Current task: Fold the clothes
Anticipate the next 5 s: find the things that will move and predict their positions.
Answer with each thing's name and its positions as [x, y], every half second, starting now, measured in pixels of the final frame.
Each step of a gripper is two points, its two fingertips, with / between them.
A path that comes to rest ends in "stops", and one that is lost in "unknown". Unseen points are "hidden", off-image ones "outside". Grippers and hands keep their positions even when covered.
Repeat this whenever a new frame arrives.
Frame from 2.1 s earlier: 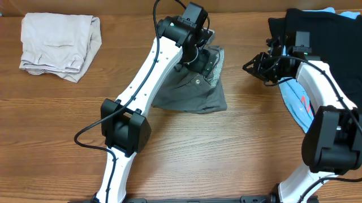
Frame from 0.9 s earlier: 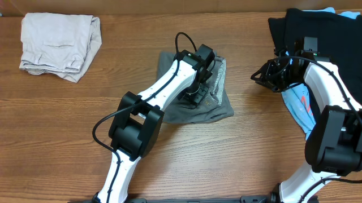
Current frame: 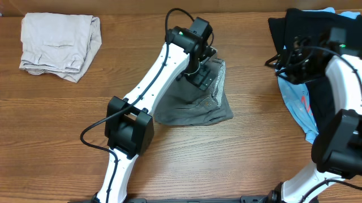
grey folded shorts: [192, 91] [192, 91] [192, 91] [171, 81] [166, 78] [162, 75] [162, 73] [152, 68] [109, 48] [65, 28] [27, 12]
robot's left gripper: [185, 73]/[207, 86] [186, 84]/[206, 97] [168, 99]/[187, 111] [143, 85]/[163, 98] [151, 58]/[173, 72] [175, 76]/[194, 90] [180, 82]/[195, 95] [183, 86]/[183, 87] [157, 63]/[158, 63] [70, 12]/[72, 12] outside
robot's right gripper: [265, 64]/[275, 73] [275, 63]/[286, 74] [275, 64]/[287, 75] [275, 64]/[287, 75] [275, 64]/[287, 75] [274, 65]/[288, 76] [274, 65]/[288, 77] [274, 65]/[288, 76] [274, 65]/[288, 77] [274, 66]/[288, 78] [270, 69]/[284, 81]

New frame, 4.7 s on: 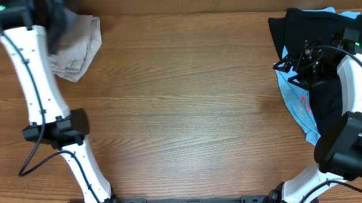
grey folded shorts: [48, 20] [12, 7] [15, 12] [28, 27] [54, 39] stops
robot's left gripper: [35, 0]/[36, 1] outside outside [23, 14]/[25, 14] [58, 22]/[88, 22] [55, 6]/[92, 9] stops
robot's right gripper: [273, 68]/[287, 80] [268, 69]/[282, 81] [266, 67]/[281, 79] [262, 65]/[278, 77] [261, 64]/[279, 78] [268, 52]/[289, 64] [276, 73]/[303, 82] [281, 59]/[316, 57] [256, 92]/[289, 81] [255, 108]/[284, 103] [254, 114]/[282, 111]

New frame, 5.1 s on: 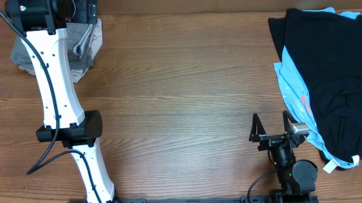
robot's left gripper: [53, 6]/[91, 9] [53, 6]/[91, 9] [53, 6]/[91, 9] [53, 6]/[91, 9] [62, 24]/[99, 28] [57, 35]/[101, 41] [83, 84]/[119, 88] [92, 112]/[126, 115] [97, 118]/[128, 120] stops

